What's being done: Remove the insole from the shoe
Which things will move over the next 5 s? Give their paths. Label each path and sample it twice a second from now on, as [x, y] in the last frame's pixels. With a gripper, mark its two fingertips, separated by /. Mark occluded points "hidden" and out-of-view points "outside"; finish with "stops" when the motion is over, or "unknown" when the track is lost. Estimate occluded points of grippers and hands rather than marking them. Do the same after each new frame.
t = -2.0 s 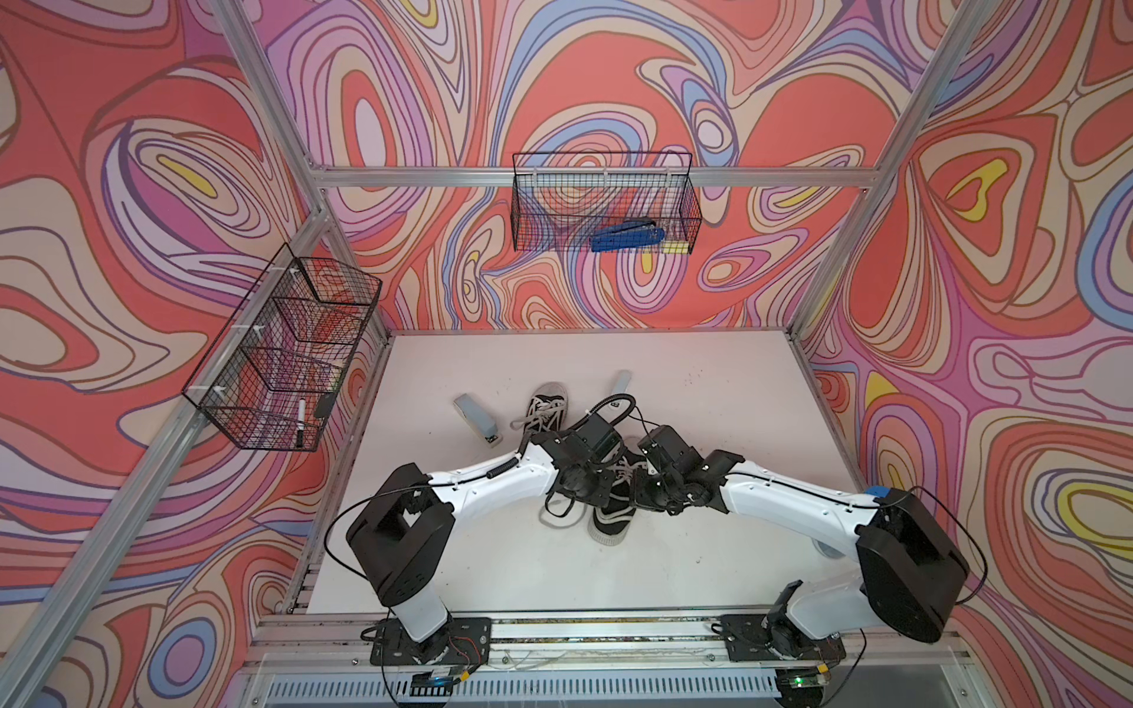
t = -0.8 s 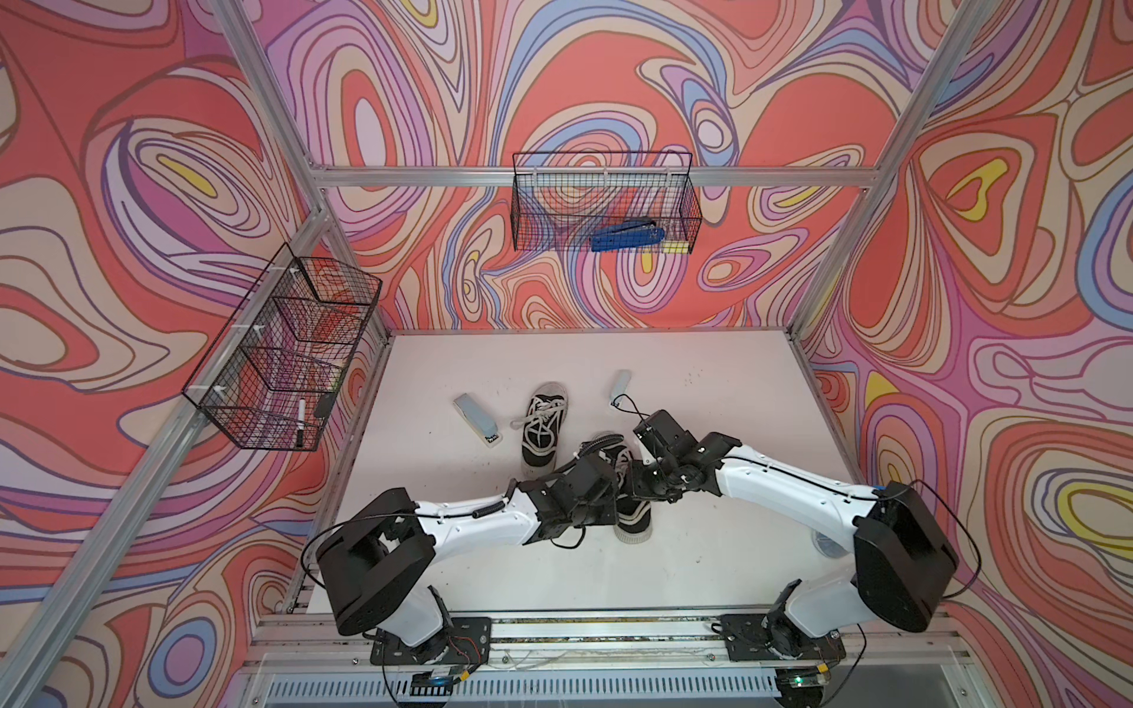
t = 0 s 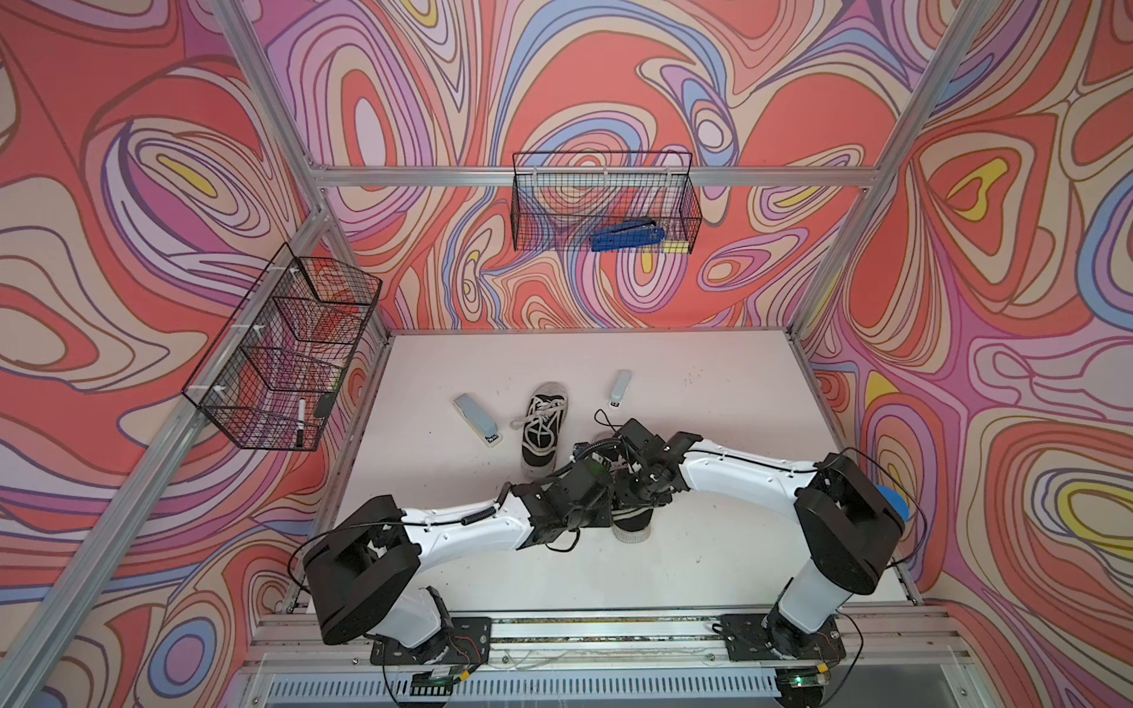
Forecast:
robot's right gripper: [617, 503]/[637, 502] [628, 500]/[629, 500] [618, 485]/[618, 485] [607, 506]/[618, 507] [602, 510]/[615, 509] [604, 506]/[604, 506] [626, 502]/[626, 502] [599, 506]/[619, 506] [608, 505]/[609, 505] [617, 501]/[617, 501] [622, 492]/[623, 492]

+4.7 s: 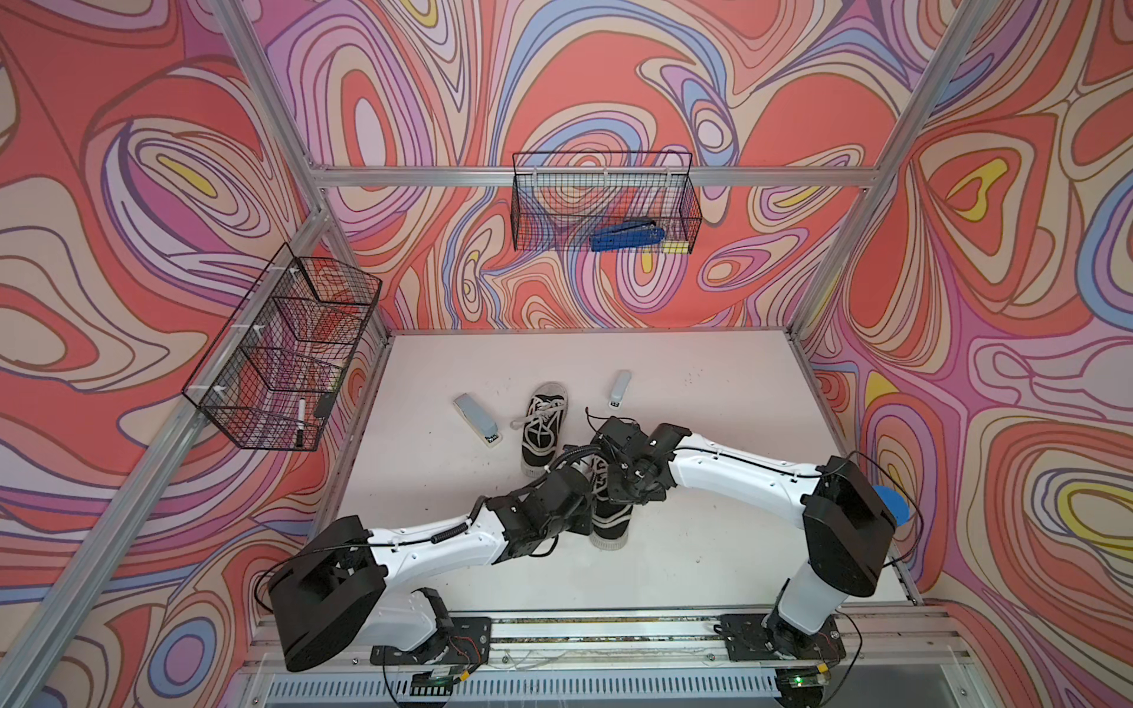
robot's left gripper: [591, 503]/[591, 503] [589, 503]/[589, 503] [592, 503]/[592, 503] [590, 504]/[590, 504] [587, 503]/[587, 503] [583, 501]/[590, 502] [543, 515]/[554, 515] [534, 536]/[543, 535] [545, 529]/[555, 528] [563, 516]/[576, 515] [574, 517]/[579, 516]
robot's right gripper: [626, 495]/[627, 495] [606, 493]/[615, 494] [596, 509]/[610, 510] [608, 505]/[609, 505] [612, 487]/[613, 487] [593, 496]/[603, 498] [586, 505]/[601, 507] [578, 508]/[599, 508] [590, 510]/[591, 510] stops

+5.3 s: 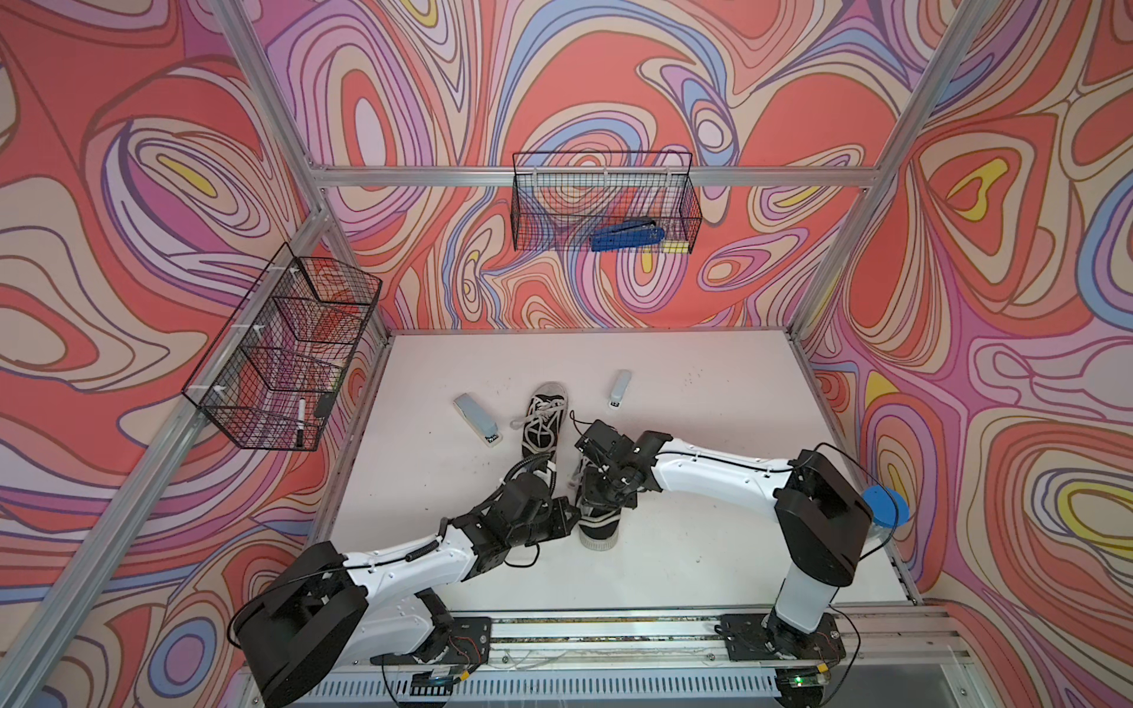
black sneaker with white laces: [598, 496] [598, 487] [595, 485] [598, 478] [598, 478] [598, 478] [598, 477] [598, 476] [584, 465] [576, 451] [585, 449]
robot's left gripper: [579, 515]/[579, 515] [578, 505]/[578, 505] [572, 506]/[572, 506] [554, 487]/[565, 489] [578, 497]/[591, 499] [586, 491]/[599, 493] [592, 490]/[592, 490] [595, 490]/[596, 490] [593, 468]/[593, 468] [583, 462]/[583, 462] [611, 471]/[611, 471]
robot's right gripper: [593, 502]/[593, 502] [597, 491]/[597, 491] [600, 476]/[601, 476] [600, 471]/[600, 471] [599, 470]/[599, 470] [598, 470]/[598, 471] [604, 462]/[616, 468] [612, 489]/[617, 490] [612, 485]/[613, 485] [599, 450]/[599, 450] [619, 456]/[620, 456]

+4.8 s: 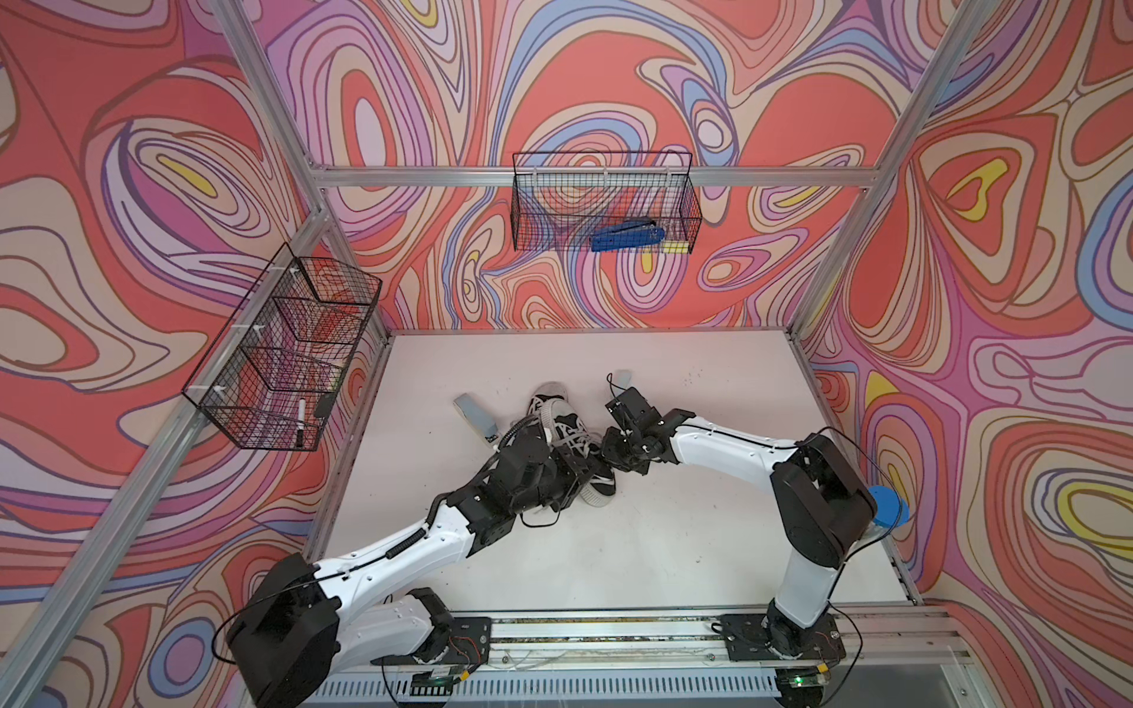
black sneaker with white laces: [579, 453] [593, 442] [603, 446] [611, 450] [611, 450] [608, 450] [607, 450] [608, 450] [609, 450] [610, 452] [623, 441]
black insole: hidden hidden hidden hidden hidden hidden hidden hidden hidden [643, 439] [668, 436]
robot's left gripper: [600, 467]/[600, 467] [606, 476]/[606, 476] [612, 475]/[612, 475] [625, 466]/[625, 466] [625, 464]/[625, 464] [609, 467]/[613, 458] [551, 464]/[570, 450] [568, 456]/[594, 439] [576, 450]/[598, 434] [580, 442]/[593, 434] [605, 421]/[612, 418]
robot's right gripper: [606, 459]/[607, 459] [623, 446]/[624, 446] [632, 446]/[637, 448] [642, 429]/[658, 441] [627, 453]/[635, 475] [629, 467]/[630, 468] [629, 469]/[629, 469] [629, 469]/[629, 470] [627, 470]/[627, 471] [637, 459]/[638, 460] [698, 436]/[698, 436]

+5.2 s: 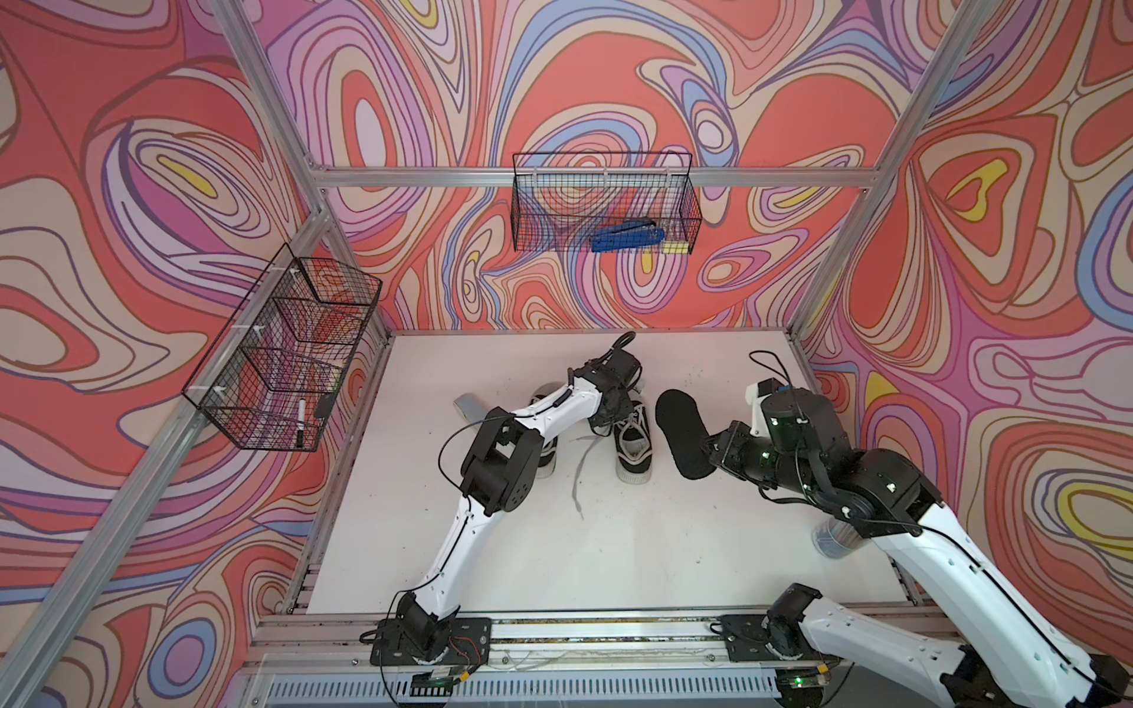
black sneaker with white laces: [544, 428] [544, 428] [544, 428] [544, 428] [544, 428] [544, 430] [546, 481] [546, 514] stops
black insole: [685, 434] [687, 499] [691, 514] stops
robot's left gripper: [611, 416]/[619, 412] [593, 395]/[612, 388] [514, 452]/[541, 444] [485, 469]/[508, 460] [514, 440]/[533, 437] [524, 433]/[528, 433] [526, 477]/[526, 477] [533, 532]/[533, 532] [495, 530]/[505, 524] [474, 534]/[484, 526] [490, 542]/[508, 532]
robot's right gripper: [702, 443]/[703, 443] [702, 506]/[703, 507] [707, 536]/[715, 541] [682, 452]/[704, 464] [654, 455]/[673, 462] [654, 456]/[671, 463] [658, 458]/[671, 462] [604, 474]/[608, 474] [559, 506]/[564, 505] [539, 521]/[547, 519] [544, 521]/[545, 521]

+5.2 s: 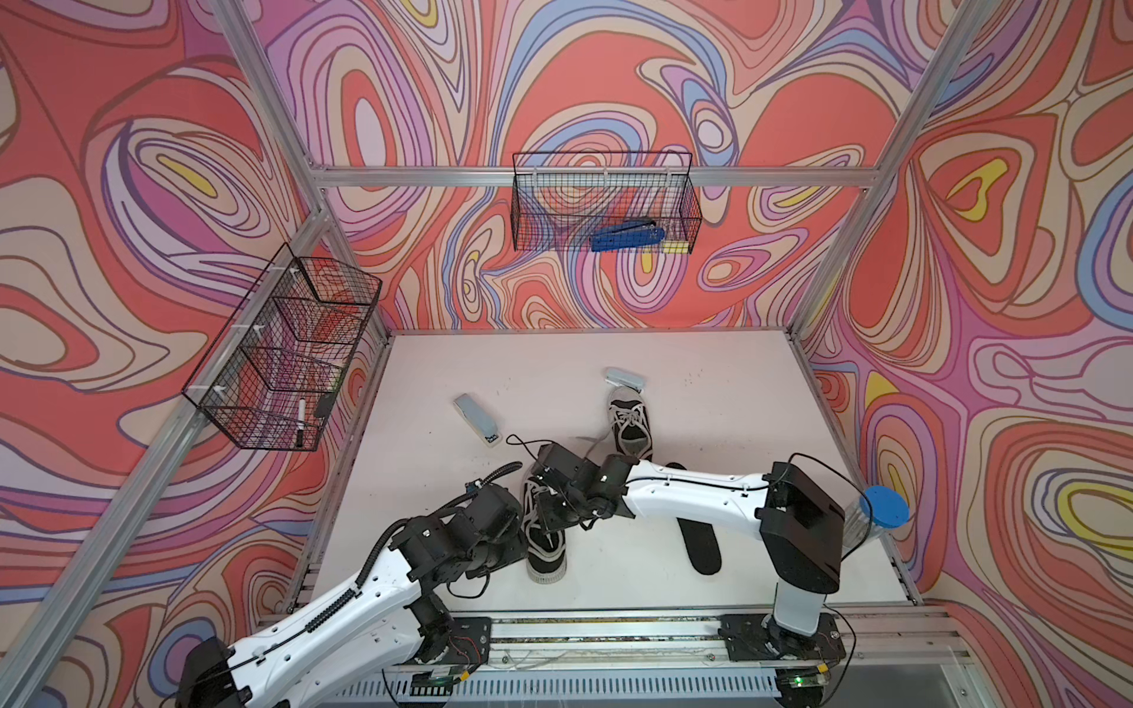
robot's left gripper: [503, 552]/[527, 542] [519, 549]/[530, 544] [532, 533]/[533, 533] stops
robot's right gripper: [544, 519]/[544, 519] [542, 518]/[543, 518] [572, 488]/[572, 488] [578, 512]/[584, 511] [586, 462]/[594, 457] [578, 496]/[579, 479] [570, 493]/[570, 493] [586, 444]/[587, 443] [601, 366]/[602, 366] [588, 437]/[602, 432] [571, 496]/[579, 485]

